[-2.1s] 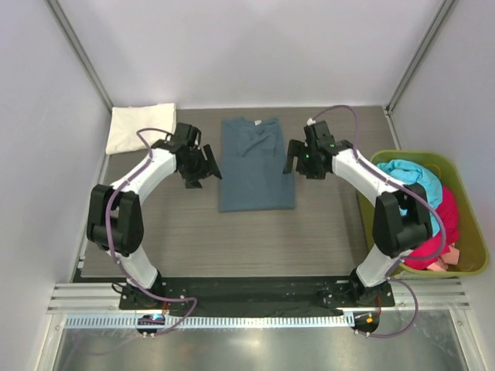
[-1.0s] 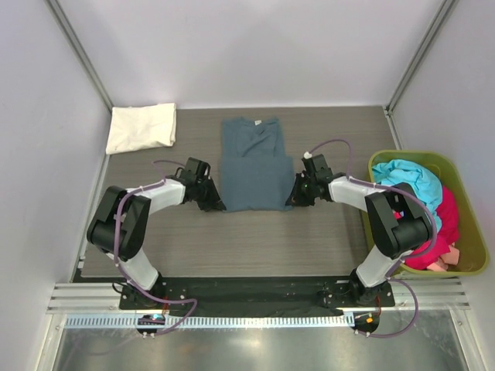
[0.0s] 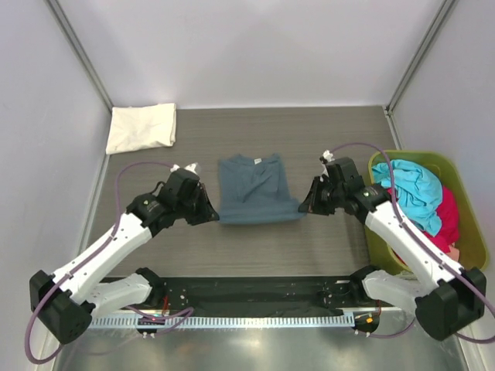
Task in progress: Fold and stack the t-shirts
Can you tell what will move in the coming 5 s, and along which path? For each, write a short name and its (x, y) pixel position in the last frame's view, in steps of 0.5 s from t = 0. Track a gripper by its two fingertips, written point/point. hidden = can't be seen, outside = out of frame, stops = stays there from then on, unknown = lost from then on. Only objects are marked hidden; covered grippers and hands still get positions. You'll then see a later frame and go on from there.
slate blue t-shirt: (256, 192) (255, 184) (257, 179) (257, 179) (252, 176) (228, 159) (179, 123) (161, 121) (151, 114) (148, 116) (144, 122)
robot's left gripper: (217, 216)/(218, 216) (214, 168)/(214, 167) (207, 163)/(223, 154) (212, 170)/(227, 160) (233, 166)/(234, 165) (218, 153)/(218, 153) (167, 97)/(167, 97) (152, 94)/(152, 94) (128, 92)/(128, 92) (120, 92)/(121, 91) (94, 106)/(114, 92)
robot's right gripper: (301, 209)/(302, 209) (291, 168)/(292, 168) (284, 154)/(306, 161) (290, 174)/(312, 181) (288, 195)/(310, 202) (286, 196)/(307, 202) (284, 193)/(304, 200) (285, 192)/(304, 199) (284, 192)/(304, 199) (282, 194)/(302, 200) (281, 197)/(301, 204)

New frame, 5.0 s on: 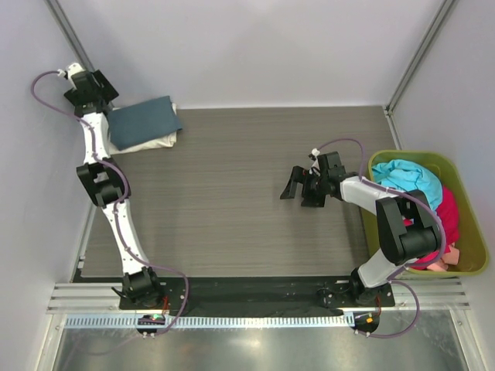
robot's left gripper: (92, 104)/(111, 90) (113, 124)/(129, 110) (114, 148)/(125, 134) (116, 145)/(125, 134) (116, 150)/(126, 138) (120, 139)/(121, 138) (111, 126)/(111, 126) (99, 137)/(114, 122) (95, 137)/(108, 116) (128, 153)/(144, 133) (143, 196)/(166, 183)
robot's right gripper: (281, 197)/(301, 204) (281, 196)/(301, 202) (282, 192)/(301, 198) (281, 192)/(301, 198) (281, 192)/(301, 198) (281, 192)/(301, 198) (281, 192)/(300, 198) (281, 192)/(300, 198) (280, 193)/(299, 199) (280, 191)/(299, 197) (282, 186)/(301, 193)

